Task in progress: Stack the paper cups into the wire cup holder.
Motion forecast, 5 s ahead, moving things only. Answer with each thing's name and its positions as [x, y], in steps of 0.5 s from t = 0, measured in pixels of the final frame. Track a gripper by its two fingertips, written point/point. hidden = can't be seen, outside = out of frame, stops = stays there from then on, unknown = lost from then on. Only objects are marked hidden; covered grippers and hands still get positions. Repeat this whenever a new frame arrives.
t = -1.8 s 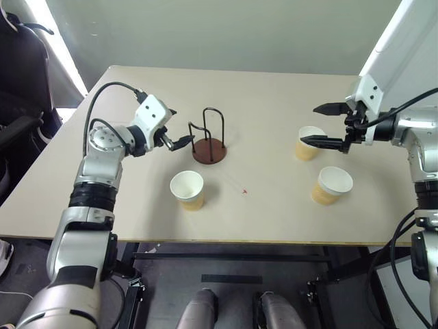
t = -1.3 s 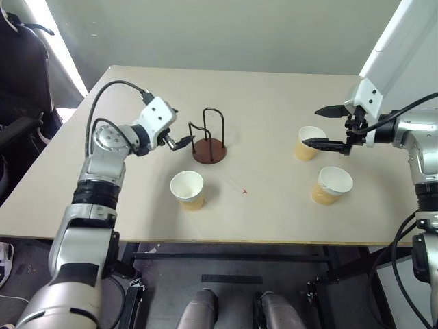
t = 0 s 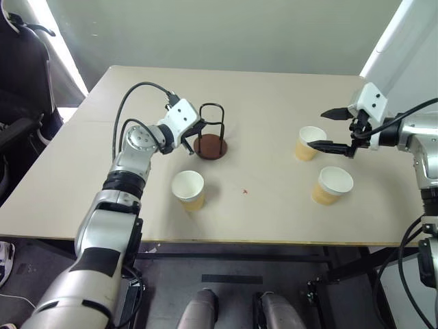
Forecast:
wire cup holder with wooden base: [211, 134] [225, 147] [243, 164] [261, 180] stops
left gripper: [204, 121]/[207, 123] [219, 132]/[221, 136] [239, 147]/[239, 151] [258, 161]/[257, 166] [261, 167]/[261, 178] [261, 164]/[263, 189] [251, 157]/[251, 188] [238, 139]/[240, 172] [227, 122]/[231, 156] [219, 109]/[224, 143] [218, 110]/[223, 144]
right gripper: [320, 115]/[307, 143] [323, 117]/[310, 146] [327, 120]/[314, 150] [331, 123]/[318, 154] [331, 124]/[319, 154] [330, 131]/[320, 161] [330, 146]/[327, 178] [327, 149]/[325, 181] [319, 140]/[315, 169] [314, 133]/[308, 160] [311, 141]/[307, 156]

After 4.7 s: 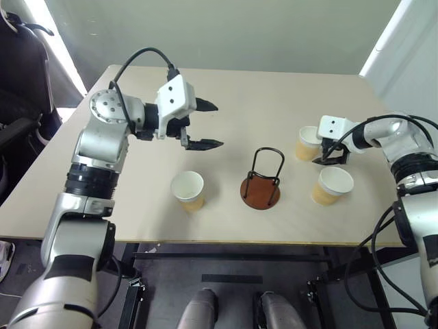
yellow and white paper cup: [310, 143] [307, 143] [303, 143] [302, 143] [302, 143] [303, 143] [298, 127] [294, 111] [280, 138] [276, 156] [261, 178]
left gripper: [219, 109]/[224, 143] [217, 111]/[223, 144] [216, 117]/[220, 149] [217, 117]/[221, 149] [217, 117]/[221, 148] [216, 117]/[220, 148] [217, 117]/[220, 149] [218, 118]/[221, 150] [228, 117]/[230, 149] stops
right gripper: [317, 136]/[311, 161] [308, 144]/[305, 152] [306, 126]/[305, 130] [311, 121]/[311, 129] [311, 132]/[310, 143] [307, 148]/[308, 155] [306, 132]/[301, 142] [305, 116]/[295, 129] [292, 144]/[283, 158] [289, 161]/[281, 173] [280, 158]/[286, 179]

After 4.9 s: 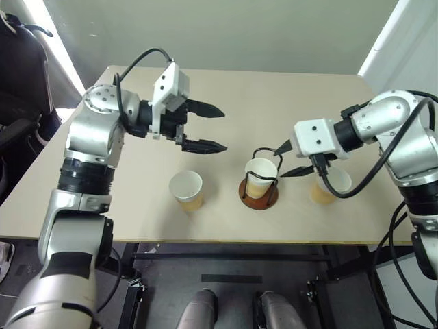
yellow and white paper cup: [333, 185] [333, 185] [333, 185] [331, 186] [328, 159] [307, 135] [284, 142] [279, 151] [269, 170] [266, 174] [266, 174]
left gripper: [225, 115]/[228, 148] [232, 120]/[234, 153] [233, 120]/[234, 154] [232, 119]/[233, 154] [221, 120]/[222, 154] [218, 123]/[218, 155] [218, 123]/[219, 155] [218, 122]/[220, 154] [218, 121]/[220, 154] [212, 123]/[211, 158] [192, 155]/[183, 187]
right gripper: [273, 155]/[279, 176] [308, 172]/[315, 193] [321, 182]/[328, 200] [329, 191]/[331, 201] [334, 166]/[327, 175] [319, 141]/[305, 157] [296, 147]/[285, 162] [288, 157]/[280, 170] [276, 157]/[284, 182] [277, 131]/[281, 171] [282, 132]/[286, 174]

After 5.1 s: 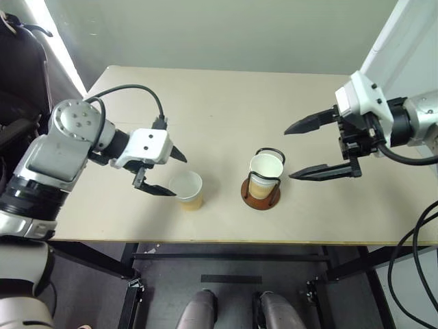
yellow and white paper cup: [188, 190] [188, 190] [186, 183] [192, 158] [221, 125] [251, 114] [250, 128] [259, 141] [261, 146] [260, 148] [261, 151]
left gripper: [188, 162]/[177, 195] [190, 177]/[178, 208] [185, 191]/[185, 196] [192, 169]/[193, 174] [215, 130]/[222, 143] [242, 117]/[252, 132] [240, 130]/[250, 145] [248, 141]/[256, 156] [251, 147]/[259, 162] [251, 149]/[257, 164] [255, 149]/[256, 166]
right gripper: [283, 134]/[288, 176] [293, 141]/[296, 181] [298, 143]/[299, 182] [322, 145]/[323, 179] [320, 154]/[322, 188] [319, 154]/[320, 187] [320, 156]/[320, 188] [320, 158]/[320, 191] stops

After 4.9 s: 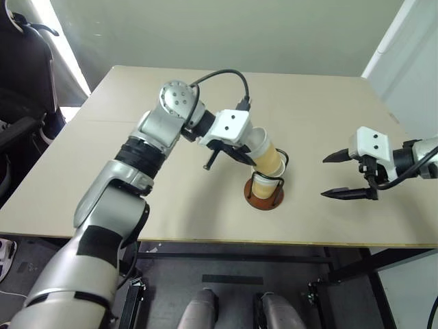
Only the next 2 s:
yellow and white paper cup: [260, 151] [264, 154] [268, 155] [270, 170] [270, 170]
left gripper: [251, 151]/[257, 165] [268, 142]/[254, 171] [281, 136]/[265, 170] [292, 135]/[276, 170] [264, 101]/[260, 138]
right gripper: [322, 162]/[320, 194] [324, 146]/[321, 180] [336, 121]/[329, 156] [344, 119]/[337, 155] [335, 126]/[330, 161]

